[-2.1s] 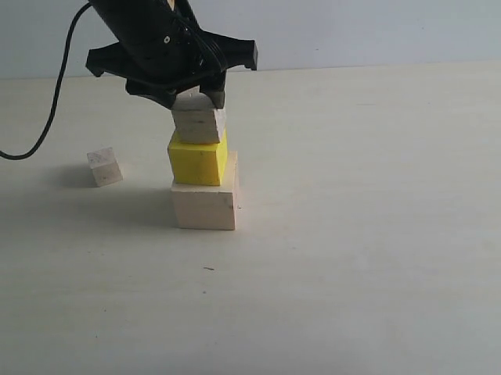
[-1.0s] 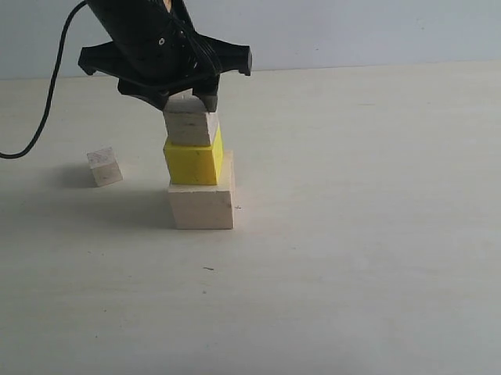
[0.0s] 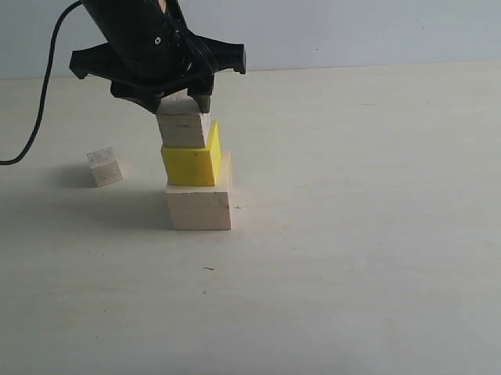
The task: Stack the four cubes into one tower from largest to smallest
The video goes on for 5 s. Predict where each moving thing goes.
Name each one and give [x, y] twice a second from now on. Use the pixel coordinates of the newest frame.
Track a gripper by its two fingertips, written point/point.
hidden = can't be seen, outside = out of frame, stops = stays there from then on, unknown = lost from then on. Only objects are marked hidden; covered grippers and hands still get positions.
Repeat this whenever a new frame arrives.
small wooden cube: [104, 166] [104, 166] [104, 166] [104, 166] [104, 166] [104, 166] [104, 166] [94, 145] [71, 110] [93, 86] [136, 78]
robot's left gripper: [160, 108]/[209, 107] [156, 109]/[212, 108] [136, 84]/[205, 81] [27, 33]/[100, 29] [23, 122]/[84, 110] [76, 173]/[126, 153] [89, 182]/[129, 164] [86, 167]/[119, 155] [50, 117]/[88, 107] [67, 102]/[110, 93] [126, 64]/[170, 53]

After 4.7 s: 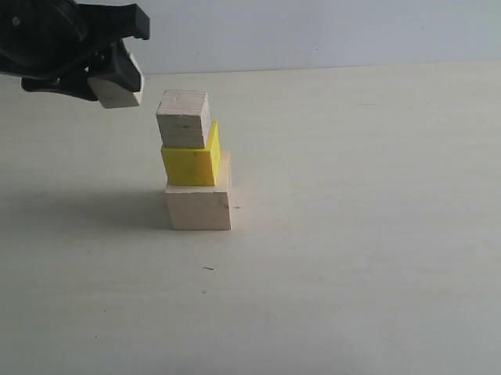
small wooden cube: [116, 80] [149, 77] [166, 81] [177, 87] [183, 87] [184, 86] [181, 85] stops
robot's left gripper: [98, 92]/[140, 83] [135, 78]/[177, 69] [154, 94]/[196, 89] [158, 96]/[200, 90] [164, 95]/[204, 91] [165, 78]/[205, 73] [155, 86]/[195, 84] [157, 91]/[197, 90] [156, 91]/[197, 90] [152, 91]/[201, 89] [133, 66]/[205, 62]

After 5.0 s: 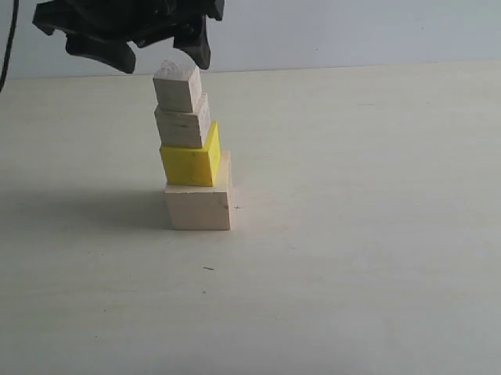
robot's left gripper: [133, 66]/[205, 62] outside/[49, 17] [40, 126]/[108, 119] [81, 157]/[120, 152] [120, 168]/[120, 168] [153, 176]/[154, 176] [166, 172]/[166, 172] [162, 176]/[162, 175] [69, 113]/[70, 113] outside outside

